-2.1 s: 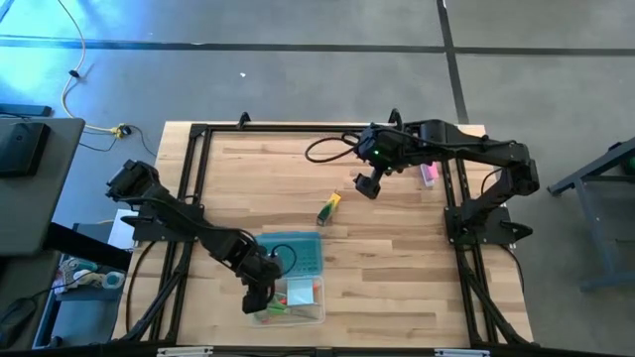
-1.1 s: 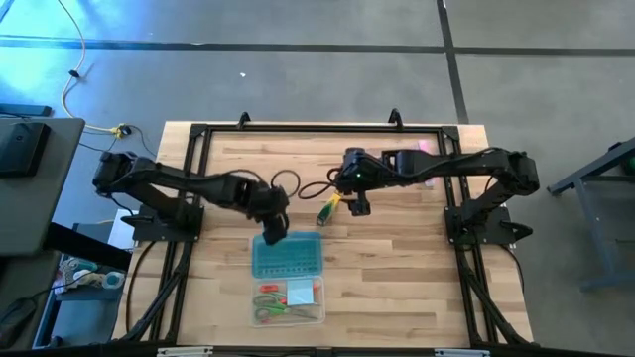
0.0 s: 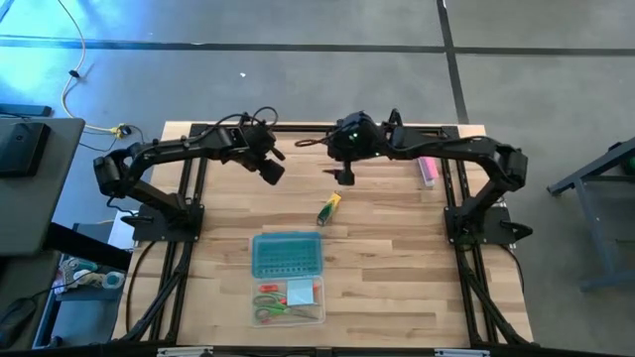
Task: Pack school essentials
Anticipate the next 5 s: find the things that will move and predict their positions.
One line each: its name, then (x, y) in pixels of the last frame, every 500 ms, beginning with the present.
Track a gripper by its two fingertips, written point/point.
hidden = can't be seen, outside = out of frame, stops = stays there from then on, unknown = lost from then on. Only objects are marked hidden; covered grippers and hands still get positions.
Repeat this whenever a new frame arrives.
yellow and green crayon box: (328, 208) (328, 208) (328, 208) (328, 208) (328, 208) (328, 208) (328, 202) (328, 205) (326, 215) (309, 243) (303, 267)
robot's left gripper: (265, 165)/(272, 170) (268, 163)/(275, 167) (272, 171)/(278, 176) (273, 176)/(279, 182) (274, 177)/(279, 183) (274, 177)/(279, 183) (269, 186)/(273, 193) (267, 190)/(270, 197) (267, 197)/(268, 205) (266, 185)/(267, 194) (268, 186)/(270, 195)
robot's right gripper: (322, 171)/(322, 145) (323, 184)/(318, 159) (327, 205)/(319, 180) (333, 215)/(323, 190) (334, 218)/(325, 199) (333, 212)/(328, 201) (334, 212)/(331, 204) (332, 213)/(331, 205) (329, 219)/(329, 212) (310, 242)/(311, 235) (301, 265)/(301, 259)

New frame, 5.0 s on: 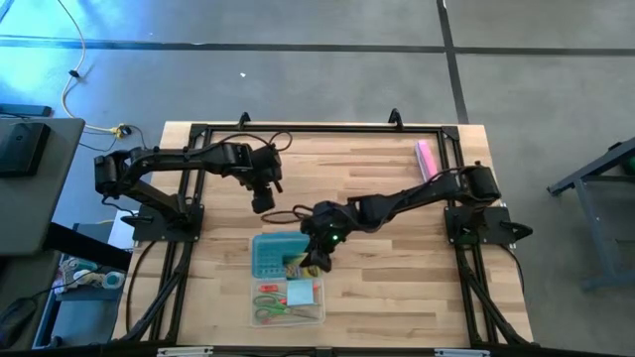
yellow and green crayon box: (303, 267) (295, 289) (291, 303) (291, 306) (292, 308) (293, 311) stops
robot's left gripper: (268, 186)/(270, 195) (270, 196)/(274, 204) (269, 209)/(272, 218) (266, 212)/(269, 221) (266, 212)/(269, 221) (266, 212)/(269, 220) (266, 212)/(269, 220) (248, 213)/(251, 223) (240, 211)/(243, 220) (240, 233)/(241, 243) (235, 272)/(239, 279)
robot's right gripper: (301, 265)/(301, 259) (291, 283)/(292, 277) (286, 300)/(287, 293) (288, 304)/(290, 298) (290, 307)/(291, 301) (290, 311)/(290, 303) (290, 308)/(290, 295) (297, 294)/(299, 281) (296, 251)/(301, 238) (308, 211)/(312, 198) (314, 220)/(315, 208)

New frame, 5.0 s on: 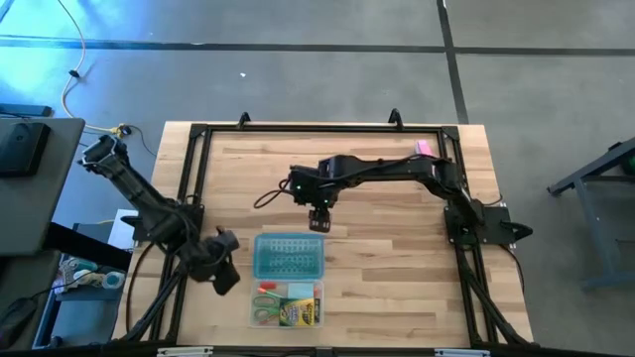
yellow and green crayon box: (298, 312) (298, 312) (298, 312) (298, 312) (298, 312) (298, 311) (300, 310) (303, 308) (305, 305) (310, 299) (315, 289)
clear pencil case with teal lid: (288, 280) (288, 280) (288, 280) (288, 280) (289, 280) (290, 279) (292, 278) (294, 276) (297, 274) (301, 269) (305, 260)
robot's left gripper: (235, 272)/(239, 279) (236, 320)/(241, 326) (239, 335)/(246, 341) (248, 331)/(256, 336) (254, 327)/(262, 331) (257, 326)/(265, 329) (260, 324)/(268, 327) (262, 322)/(270, 325) (265, 320)/(274, 323) (272, 311)/(281, 313) (279, 302)/(287, 302)
robot's right gripper: (314, 220)/(315, 208) (314, 218)/(314, 208) (307, 219)/(308, 208) (304, 220)/(305, 209) (307, 230)/(308, 220) (308, 230)/(308, 219) (309, 232)/(309, 222) (313, 235)/(313, 225) (313, 234)/(312, 223) (316, 229)/(315, 217) (320, 225)/(319, 213)

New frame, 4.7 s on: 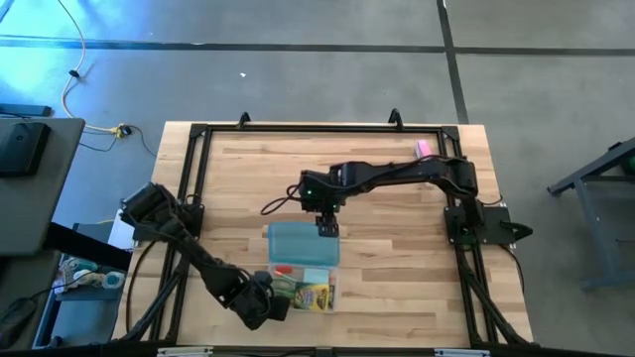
clear pencil case with teal lid: (303, 267) (306, 257) (308, 248) (309, 241) (309, 233) stops
robot's left gripper: (275, 308)/(283, 309) (281, 298)/(289, 299) (286, 289)/(294, 289) (291, 278)/(299, 278) (284, 295)/(292, 296) (279, 264)/(286, 268) (285, 237)/(286, 237) (287, 239)/(287, 239) (287, 240)/(287, 240) (285, 236)/(285, 236) (283, 233)/(283, 233)
robot's right gripper: (317, 228)/(316, 217) (320, 224)/(319, 212) (323, 232)/(322, 219) (325, 234)/(324, 221) (325, 231)/(326, 218) (326, 224)/(328, 213) (331, 218)/(331, 217) (331, 222)/(331, 222) (332, 227)/(332, 227) (330, 234)/(330, 234) (330, 238)/(330, 238)

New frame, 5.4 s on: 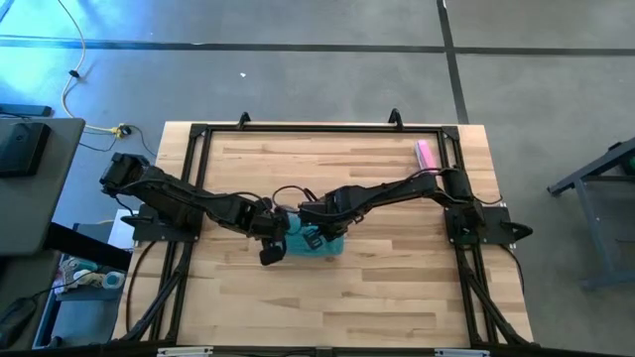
robot's left gripper: (281, 235)/(281, 235) (273, 232)/(273, 232) (261, 223)/(261, 223) (245, 217)/(245, 217) (244, 211)/(244, 211) stops
robot's right gripper: (329, 237)/(329, 237) (326, 221)/(326, 221) (310, 196)/(310, 196) (333, 180)/(333, 180) (372, 166)/(372, 166) (391, 179)/(391, 179) (395, 190)/(395, 190) (398, 197)/(398, 197) stops

